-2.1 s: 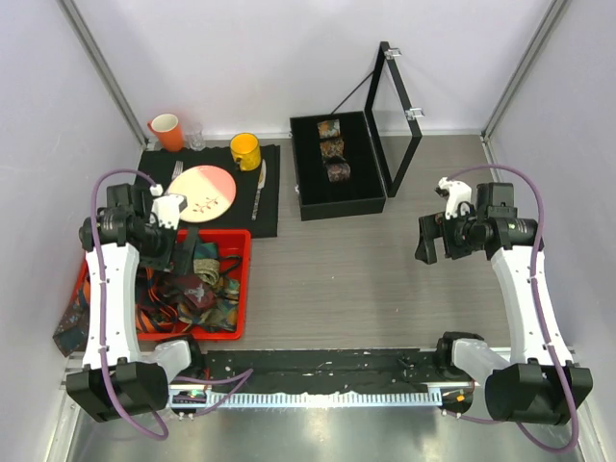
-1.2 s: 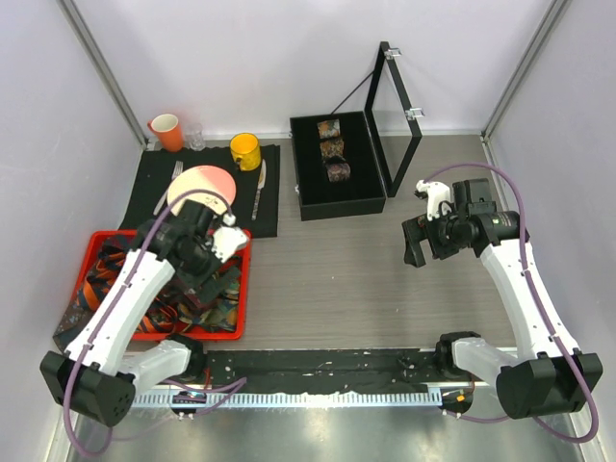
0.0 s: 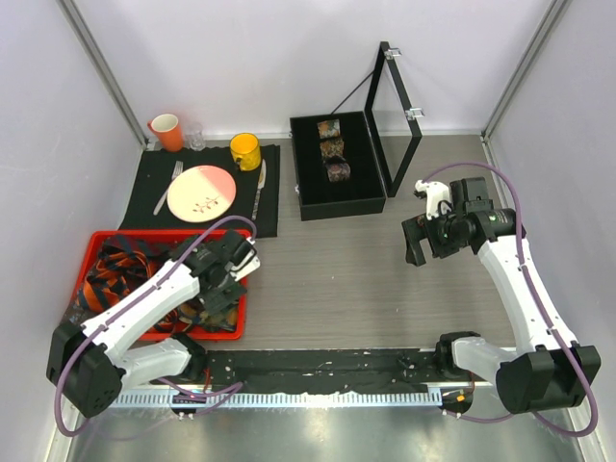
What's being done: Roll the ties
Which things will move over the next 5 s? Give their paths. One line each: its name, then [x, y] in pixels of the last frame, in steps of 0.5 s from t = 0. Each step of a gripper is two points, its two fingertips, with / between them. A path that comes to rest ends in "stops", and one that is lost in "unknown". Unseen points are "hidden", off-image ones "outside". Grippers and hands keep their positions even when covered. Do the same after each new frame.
dark red patterned tie: hidden hidden hidden [258, 209] [339, 249] [344, 295] [322, 300] [321, 297] [318, 292] stops
robot's left gripper: [188, 272]/[207, 303] [196, 287]/[204, 301] [208, 240]/[208, 241] [258, 178]/[259, 178] [350, 202]/[351, 203] [284, 273]/[284, 273] [282, 245]/[290, 271] [359, 316]/[345, 344] [375, 331]/[363, 351] [370, 334]/[362, 347] [372, 335]/[369, 340]
robot's right gripper: [408, 259]/[438, 246] [408, 259]/[438, 246] [408, 258]/[438, 246] [405, 246]/[436, 236] [414, 240]/[445, 231] [430, 262]/[455, 247] [424, 280]/[442, 266] [430, 274]/[449, 263] stops

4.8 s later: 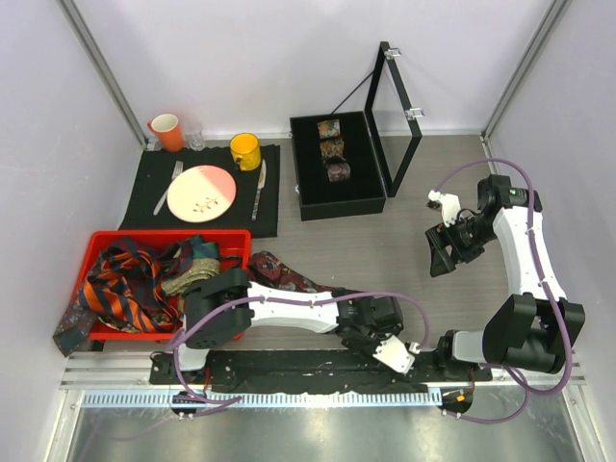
dark red patterned tie: [318, 292] [313, 291] [307, 290] [304, 289] [307, 290] [310, 291] [361, 280] [386, 290] [390, 292] stops
robot's left gripper: [373, 329]/[362, 347] [370, 333]/[370, 334] [300, 246]/[300, 247] [226, 227]/[227, 227] [203, 218]/[204, 219] [212, 221]/[212, 221] [250, 227]/[251, 227] [271, 260]/[273, 264] [266, 262]/[266, 296] [294, 275]/[291, 302] [293, 286]/[292, 292]
robot's right gripper: [432, 274]/[450, 263] [432, 274]/[450, 263] [403, 284]/[415, 270] [338, 302]/[345, 287] [309, 308]/[313, 300] [328, 304]/[328, 304] [423, 297]/[423, 297] [472, 301]/[472, 301] [472, 310]/[473, 310] [480, 312]/[483, 309] [480, 286]/[483, 284]

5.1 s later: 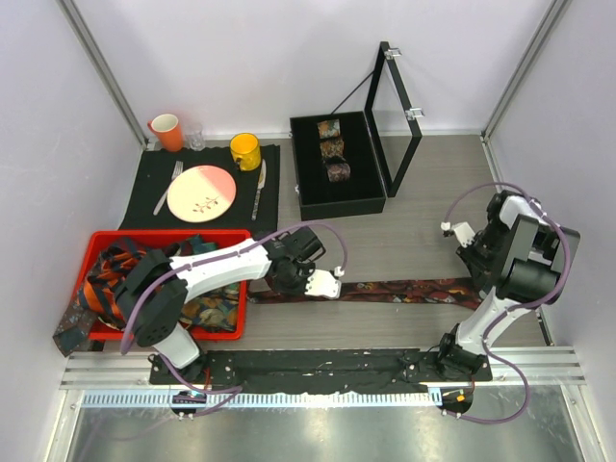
dark red patterned tie: [395, 292] [411, 295] [414, 295] [414, 295] [414, 295] [421, 291] [431, 291] stops
robot's left gripper: [290, 287]/[289, 291] [265, 292]/[265, 293] [293, 245]/[296, 272] [301, 253]/[301, 290] [276, 266]/[275, 297] [284, 278]/[282, 297] [287, 256]/[287, 282] [292, 243]/[296, 276] [311, 263]/[310, 290] [329, 271]/[325, 297] [330, 276]/[327, 297]
robot's right gripper: [478, 289]/[480, 288] [500, 302]/[501, 301] [515, 299]/[521, 296] [459, 260]/[471, 233] [431, 309]/[433, 287] [466, 297]/[468, 286] [486, 294]/[493, 266] [441, 220]/[466, 191] [377, 259]/[391, 259] [397, 239]/[405, 242] [496, 299]/[514, 287]

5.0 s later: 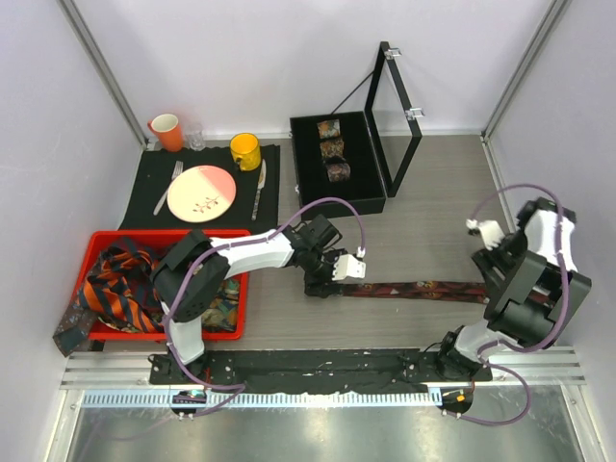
dark red patterned tie: [431, 292] [433, 290] [431, 285] [429, 279] [427, 275] [427, 275] [427, 275] [429, 275] stops
robot's left gripper: [330, 276]/[327, 297] [329, 278]/[327, 291] [323, 274]/[322, 283] [313, 262]/[313, 286] [296, 261]/[295, 285] [299, 265]/[296, 284] [298, 271]/[297, 282] [314, 274]/[314, 282] [322, 271]/[322, 280] stops
robot's right gripper: [489, 296]/[507, 285] [510, 312]/[524, 297] [503, 292]/[513, 279] [492, 257]/[509, 241] [389, 250]/[397, 250] [352, 268]/[353, 268] [332, 272]/[333, 273] [331, 275]/[331, 276] [331, 270]/[334, 272] [328, 271]/[333, 275] [329, 274]/[329, 274]

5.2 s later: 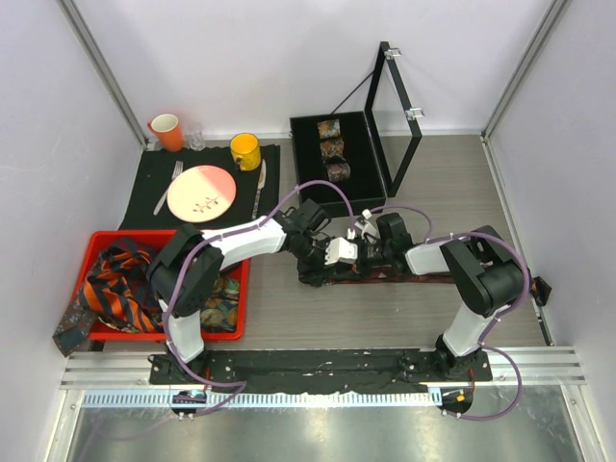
robot's right gripper: [329, 274]/[329, 274] [329, 273]/[329, 273] [326, 270]/[327, 271] [331, 274]/[332, 274] [333, 277]/[333, 277] [357, 258]/[365, 258] [400, 276]/[408, 266] [410, 283]/[413, 272] [416, 283]/[417, 277] [417, 285]/[418, 279] [404, 280]/[406, 272]

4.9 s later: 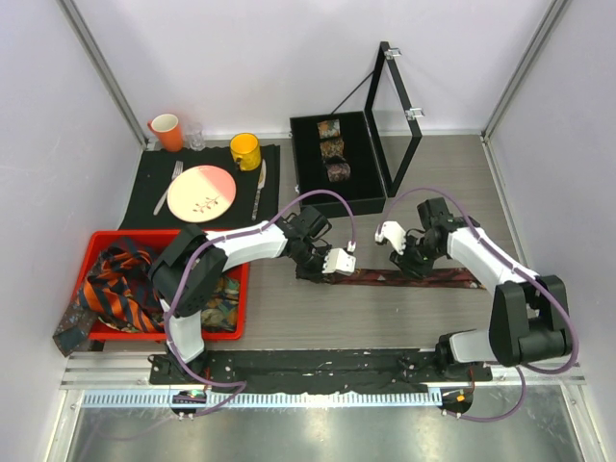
robot's left gripper: [320, 277]/[319, 281] [320, 277]/[319, 281] [320, 277]/[319, 281] [320, 277]/[319, 281] [320, 277]/[319, 282] [319, 278]/[318, 282] [319, 278]/[319, 282] [319, 278]/[319, 283] [320, 278]/[319, 283] [320, 275]/[318, 286] [310, 271]/[308, 288]
robot's right gripper: [406, 277]/[408, 269] [403, 279]/[403, 278] [405, 278]/[405, 278] [405, 287]/[406, 284] [384, 264]/[389, 259] [348, 268]/[352, 268] [346, 271]/[349, 271] [345, 268]/[349, 268] [332, 273]/[337, 275] [330, 277]/[330, 277] [331, 277]/[332, 277]

